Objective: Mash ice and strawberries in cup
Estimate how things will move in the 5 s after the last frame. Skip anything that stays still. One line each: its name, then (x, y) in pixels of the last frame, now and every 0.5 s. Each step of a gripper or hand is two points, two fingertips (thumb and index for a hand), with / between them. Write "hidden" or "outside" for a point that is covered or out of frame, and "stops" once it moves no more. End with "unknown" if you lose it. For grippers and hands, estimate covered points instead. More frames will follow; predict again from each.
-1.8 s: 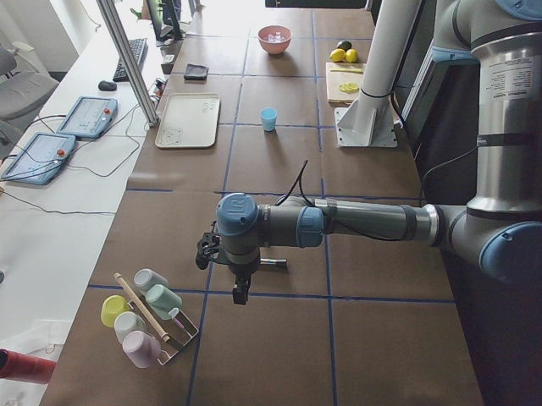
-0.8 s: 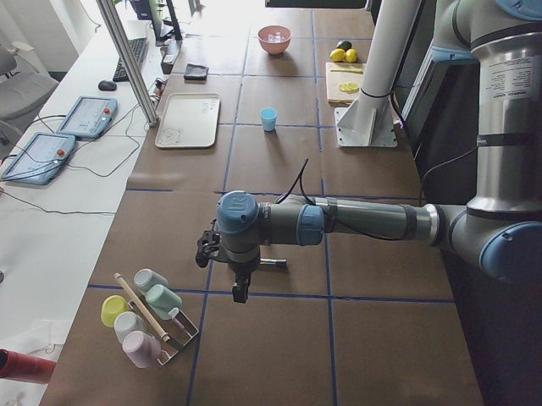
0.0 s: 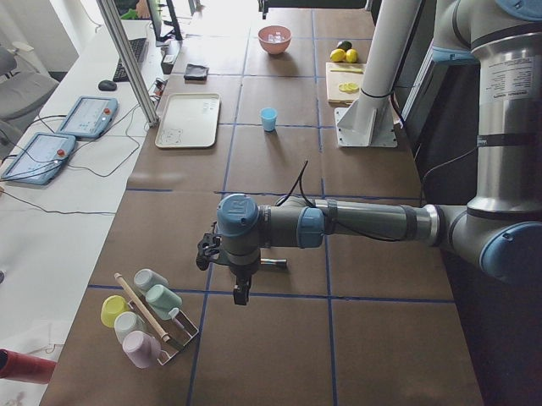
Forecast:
clear ice cube: (272, 39) (272, 39) (272, 39) (272, 39) (272, 39) (266, 35) (257, 32) (259, 55) (262, 80) hidden hidden
robot's right gripper: (264, 20)/(261, 12) (267, 33)/(265, 26) (270, 38)/(267, 31) (272, 40)/(269, 34) (272, 40)/(270, 36) (270, 38)/(269, 36) (257, 32)/(257, 30) (254, 50)/(253, 47) (259, 80)/(259, 77) (266, 107)/(266, 104) (270, 114)/(270, 110)

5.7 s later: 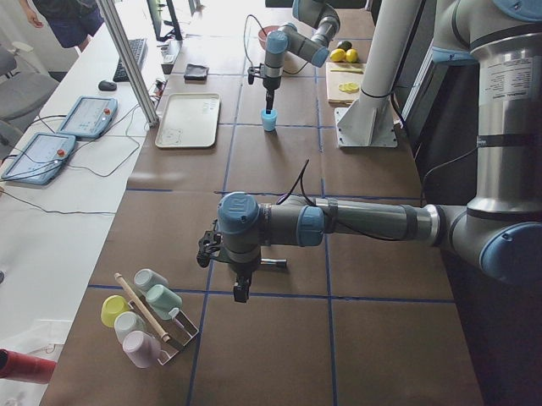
robot's right gripper: (267, 114)/(268, 101) (256, 91)/(257, 80) (261, 56)/(258, 45) (270, 39)/(266, 31) (277, 39)/(273, 32) (279, 41)/(275, 35) stops

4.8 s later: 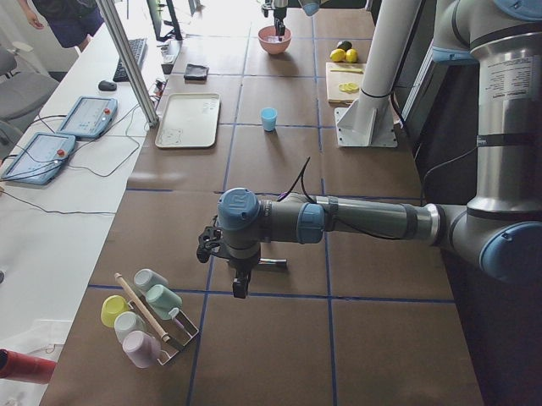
clear ice cube: (279, 40) (278, 37) (277, 35) (269, 36) (262, 49) (265, 77) (267, 105) hidden hidden hidden hidden
robot's right gripper: (280, 42)/(277, 36) (280, 42)/(278, 38) (278, 39)/(277, 37) (267, 32)/(266, 30) (260, 48)/(260, 46) (264, 78)/(265, 75) (267, 107)/(267, 104) (268, 111)/(268, 108) (267, 113)/(268, 104) (266, 113)/(268, 100) (263, 88)/(263, 76)

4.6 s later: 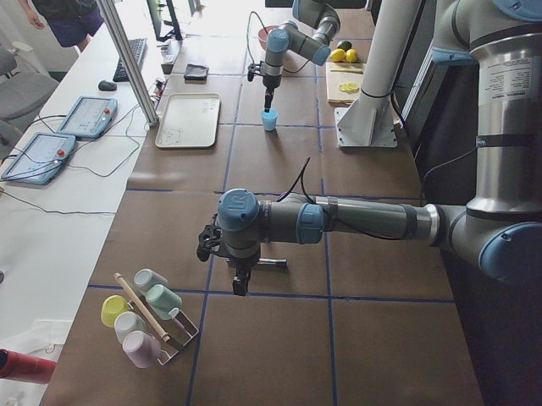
human hand: (42, 24)/(44, 28) (34, 21)/(36, 26) (33, 21)/(34, 25) (32, 21)/(34, 25) (33, 20)/(35, 25) (38, 19)/(40, 24) (53, 17)/(55, 22) (68, 15)/(71, 20) (66, 15)/(69, 21) (49, 18)/(51, 23) (41, 19)/(42, 24)
robot's left gripper: (245, 290)/(252, 260) (245, 290)/(252, 260) (245, 290)/(252, 260) (244, 289)/(251, 259) (244, 288)/(251, 258) (244, 286)/(251, 256) (243, 283)/(251, 253) stops
robot's right gripper: (265, 111)/(268, 99) (263, 82)/(263, 72) (266, 50)/(263, 40) (273, 31)/(269, 21) (281, 31)/(277, 23) (282, 33)/(280, 27) (284, 36)/(283, 31) (285, 41)/(285, 37) stops

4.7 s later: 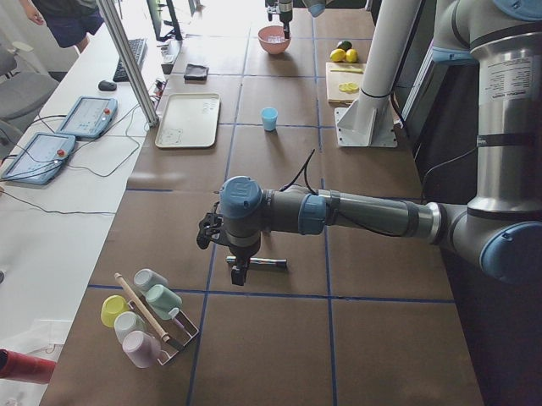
robot's right gripper: (287, 44)/(287, 39) (288, 45)/(287, 40) (287, 45)/(287, 42) (286, 45)/(286, 42) (286, 43)/(286, 41) (283, 36)/(283, 34) (270, 35)/(269, 33) (255, 46)/(254, 44) (256, 67)/(256, 64) (260, 97)/(261, 93) (264, 107)/(265, 103)

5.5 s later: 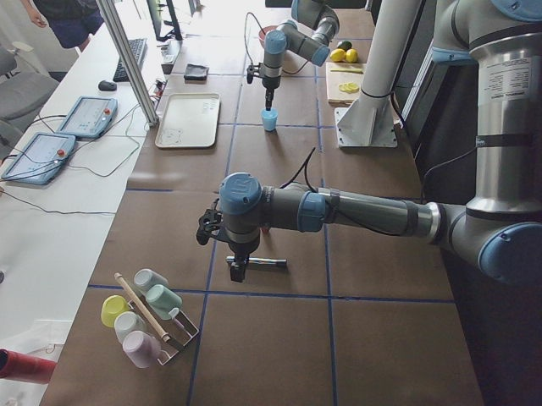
robot's left gripper: (241, 277)/(250, 248) (241, 276)/(250, 247) (241, 275)/(250, 246) (231, 267)/(242, 239) (220, 260)/(231, 233) (216, 255)/(225, 227) (222, 241)/(231, 215) (235, 230)/(241, 207) (250, 226)/(254, 205) (258, 232)/(262, 212) (261, 237)/(265, 217)
robot's right gripper: (267, 110)/(268, 105) (266, 112)/(268, 99) (248, 92)/(249, 80) (230, 58)/(229, 47) (240, 28)/(236, 19) (258, 9)/(253, 2) (277, 5)/outside stops

